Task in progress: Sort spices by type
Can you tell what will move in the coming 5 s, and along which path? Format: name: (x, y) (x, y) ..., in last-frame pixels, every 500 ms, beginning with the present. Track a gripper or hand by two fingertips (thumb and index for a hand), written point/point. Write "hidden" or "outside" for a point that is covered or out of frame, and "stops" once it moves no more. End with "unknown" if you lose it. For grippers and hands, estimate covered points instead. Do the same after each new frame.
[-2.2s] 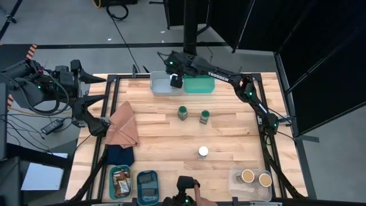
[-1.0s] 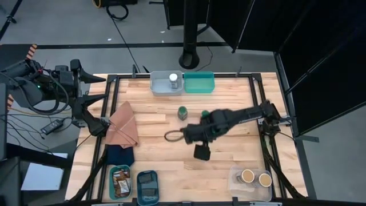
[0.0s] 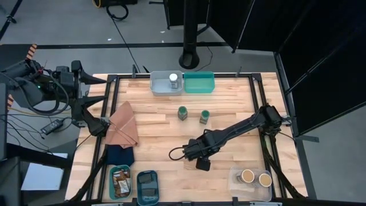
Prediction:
white-capped spice jar: hidden hidden hidden hidden hidden (169, 80) (170, 84) (168, 86) (165, 87) stops
robot's left gripper: (108, 82)/(109, 97) (108, 82)/(109, 97) (108, 82)/(109, 97) (108, 82)/(109, 97) (108, 82)/(109, 97) (108, 81)/(109, 96) (107, 79)/(109, 94) (107, 79)/(109, 94) (105, 74)/(108, 88) (96, 58)/(102, 70) (92, 49)/(98, 64)
robot's right gripper: (203, 159)/(206, 145) (201, 156)/(202, 145) (201, 152)/(202, 145) (191, 132)/(192, 125) (173, 94)/(175, 87) (171, 81)/(174, 74) (170, 83)/(173, 77) (168, 82)/(169, 80) (168, 83)/(169, 78) (171, 71)/(175, 59) (195, 42)/(204, 29)

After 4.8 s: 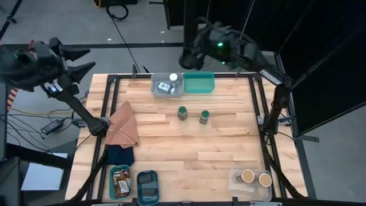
hand on the left: outside outside outside outside outside outside (142, 203)/(149, 196) (147, 201)/(158, 191) (147, 198)/(159, 186) stops
robot's left gripper: (93, 51)/(98, 64) (102, 85)/(96, 105) (134, 122)/(126, 140) (186, 90)/(186, 100) (173, 81)/(172, 89) (167, 88)/(166, 95) (172, 87)/(171, 94) (171, 85)/(169, 92) (172, 82)/(170, 90) (172, 82)/(170, 90) (172, 85)/(170, 92)
robot's right gripper: (188, 48)/(197, 34) (197, 41)/(206, 28) (196, 42)/(205, 28) (217, 45)/(227, 30) (237, 52)/(247, 39) (232, 56)/(242, 43) (232, 57)/(242, 44) (232, 59)/(242, 45) (232, 58)/(242, 46) (231, 60)/(240, 48) (230, 62)/(239, 49)

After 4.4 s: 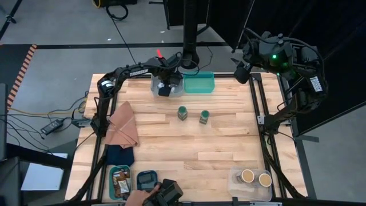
white-capped spice jar: (166, 88) (166, 88) (166, 88) (166, 88) (165, 88) (164, 88) (165, 88) (165, 88) (166, 88) (172, 82) (178, 74)
hand on the left: (148, 197)/(159, 185) (148, 197)/(159, 186) (149, 198)/(159, 187) (149, 199)/(159, 189) (147, 199)/(157, 190) (148, 198)/(158, 189) (149, 198)/(159, 186) (148, 200)/(157, 189) (148, 201)/(156, 191) (145, 203)/(152, 196) outside
robot's left gripper: (172, 81)/(170, 90) (172, 84)/(170, 92) (173, 86)/(171, 93) (171, 86)/(170, 91) (169, 86)/(169, 90) (171, 86)/(171, 89) (172, 83)/(170, 92) (170, 86)/(168, 94) (169, 86)/(169, 91) (175, 79)/(176, 84) (179, 71)/(180, 76)
robot's right gripper: (231, 60)/(240, 47) (230, 62)/(239, 49) (230, 62)/(238, 50) (230, 62)/(238, 50) (230, 62)/(238, 50) (230, 62)/(238, 50) (230, 62)/(238, 50) (230, 62)/(238, 50) (230, 62)/(238, 51) (229, 65)/(236, 53) (234, 70)/(239, 57)

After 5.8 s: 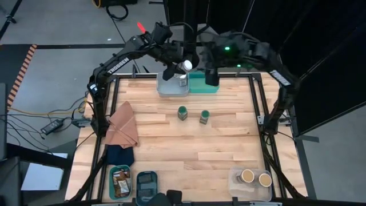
white-capped spice jar: (184, 68) (178, 60) (174, 63) (176, 66) (176, 68) (177, 69) (177, 70) (176, 69) (174, 74) (173, 81) (175, 85)
hand on the right: outside outside outside outside outside outside outside outside (198, 205)/(196, 197) (195, 205)/(192, 194) (194, 204)/(191, 191)
robot's left gripper: (185, 65)/(184, 72) (181, 59)/(180, 66) (177, 57)/(177, 65) (178, 62)/(178, 70) (178, 66)/(178, 74) (179, 67)/(180, 75) (179, 67)/(180, 75) (169, 60)/(171, 70) (156, 57)/(159, 65) stops
robot's right gripper: (198, 69)/(200, 55) (188, 70)/(192, 54) (183, 65)/(188, 49) (176, 73)/(179, 59) (176, 73)/(179, 58) (177, 75)/(179, 63) (178, 73)/(179, 65) (179, 70)/(180, 62) (176, 72)/(177, 64) (172, 83)/(173, 76) (174, 88)/(174, 82)

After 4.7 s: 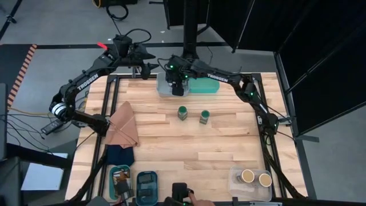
robot's left gripper: (155, 57)/(159, 65) (155, 56)/(158, 64) (155, 56)/(158, 64) (155, 56)/(158, 64) (156, 60)/(159, 68) (157, 67)/(159, 75) stops
robot's right gripper: (172, 86)/(173, 79) (174, 88)/(175, 81) (174, 88)/(175, 81) (173, 85)/(174, 75) (198, 77)/(200, 66) (208, 103)/(209, 92) (203, 120)/(204, 108) (203, 122)/(206, 109) (202, 118)/(204, 109) (203, 116)/(205, 110) (199, 87)/(201, 80)

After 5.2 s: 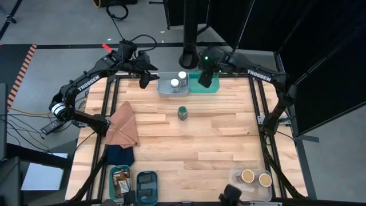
robot's right gripper: (202, 75)/(206, 69) (208, 74)/(213, 69) (207, 76)/(214, 74) (211, 80)/(217, 78) (208, 80)/(218, 77) (202, 70)/(211, 64) (178, 88)/(183, 77) (178, 106)/(183, 95) (178, 112)/(184, 102) (183, 115)/(188, 106) (183, 113)/(186, 107)

